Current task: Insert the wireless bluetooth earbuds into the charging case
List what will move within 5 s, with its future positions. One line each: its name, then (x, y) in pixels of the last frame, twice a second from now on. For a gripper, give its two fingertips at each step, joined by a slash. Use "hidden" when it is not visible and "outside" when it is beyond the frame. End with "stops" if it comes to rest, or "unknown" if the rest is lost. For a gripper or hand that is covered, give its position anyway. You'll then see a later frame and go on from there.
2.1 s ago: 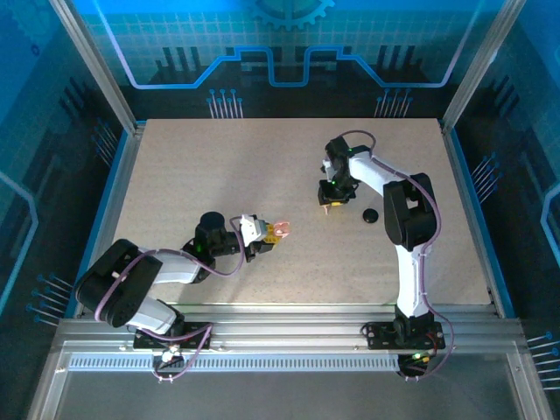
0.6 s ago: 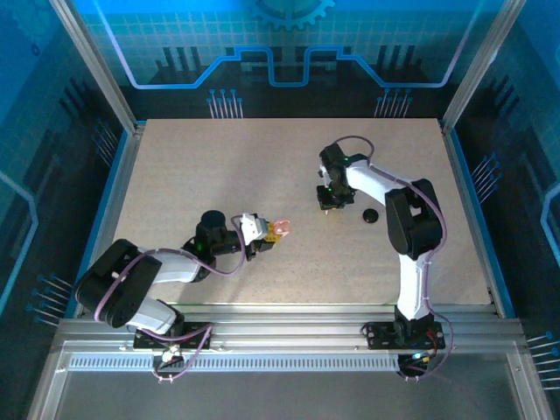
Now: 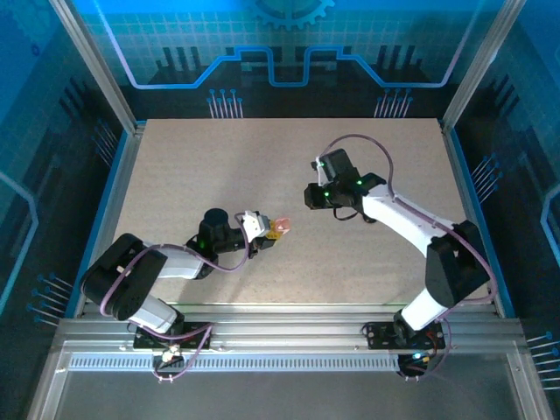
pink charging case: (281, 226) (281, 219) (280, 217) (279, 216) (278, 215) (278, 214) (276, 212) stops
robot's left gripper: (279, 229)/(281, 233) (279, 222)/(280, 226) (279, 220)/(281, 225) (279, 220)/(281, 224) (279, 219)/(281, 223) (279, 219)/(281, 223) (279, 217)/(281, 220) (279, 214)/(281, 218) stops
robot's right gripper: (308, 198)/(311, 198) (295, 212)/(298, 212) (288, 209)/(291, 209) (286, 212)/(289, 212) (285, 212)/(289, 212) (286, 204)/(290, 204) (284, 206)/(288, 205) (283, 205)/(287, 204) (281, 204)/(287, 203) (278, 204)/(285, 203) (276, 208)/(285, 207)

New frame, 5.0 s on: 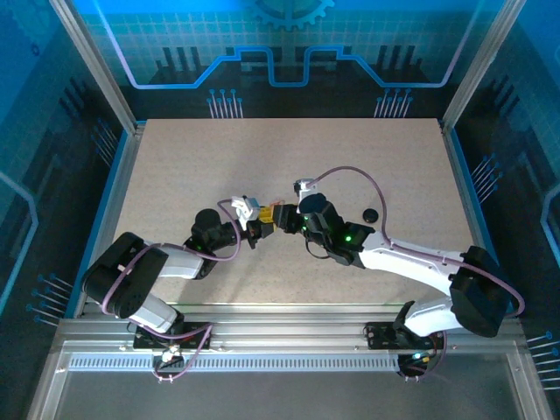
pink charging case: (275, 209) (275, 209) (276, 209) (278, 210) (279, 211) (280, 212) (281, 213) stops
robot's right gripper: (276, 208)/(285, 207) (277, 208)/(288, 208) (284, 202)/(295, 201) (296, 205)/(306, 204) (303, 200)/(313, 200) (296, 201)/(306, 201) (291, 202)/(300, 202) (286, 206)/(296, 205) (286, 204)/(296, 203) (286, 205)/(295, 200) (284, 209)/(291, 204)

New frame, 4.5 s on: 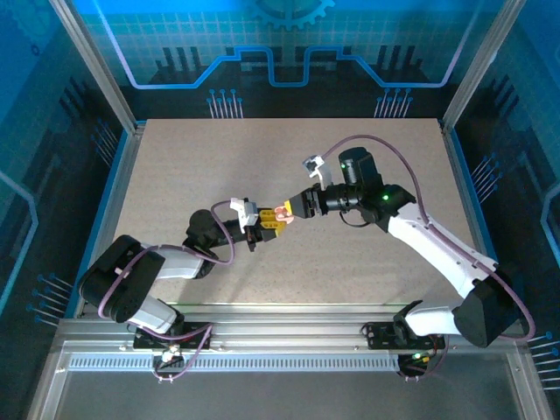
pink charging case: (283, 214) (284, 215) (285, 216) (287, 213) (288, 210) (289, 209) (290, 209) (290, 210) (291, 209) (292, 207) (302, 203)
robot's left gripper: (283, 218)/(284, 222) (286, 219)/(287, 224) (286, 218)/(287, 223) (287, 216)/(288, 220) (290, 213)/(290, 217) (290, 213)/(290, 217) (290, 211)/(291, 216) (291, 212)/(291, 218) (291, 211)/(291, 216) (294, 203)/(294, 213) (267, 186)/(274, 198)
robot's right gripper: (287, 205)/(295, 200) (284, 209)/(291, 204) (291, 214)/(296, 208) (296, 213)/(302, 203) (291, 219)/(294, 210) (292, 217)/(294, 210) (291, 213)/(293, 204) (293, 208)/(294, 203) (293, 210)/(294, 203) (294, 206)/(295, 202) (304, 200)/(306, 198)

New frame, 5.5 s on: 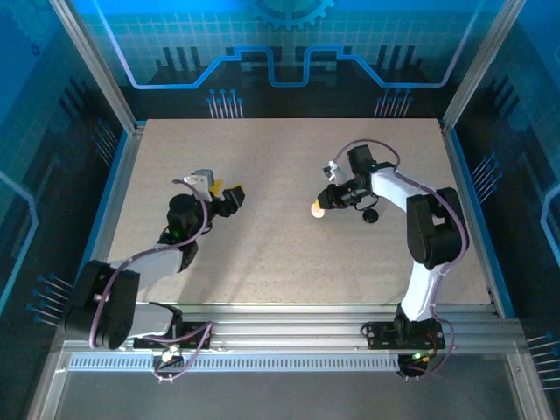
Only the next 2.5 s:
pink charging case: (318, 210) (326, 215) stops
robot's left gripper: (221, 181)/(240, 184) (190, 183)/(217, 184) (173, 191)/(204, 188) (172, 194)/(202, 190) (175, 196)/(204, 192) (176, 196)/(206, 193)
robot's right gripper: (318, 206)/(321, 206) (324, 211)/(330, 212) (335, 202)/(353, 202) (373, 210)/(402, 211) (371, 195)/(400, 194) (361, 196)/(390, 192)

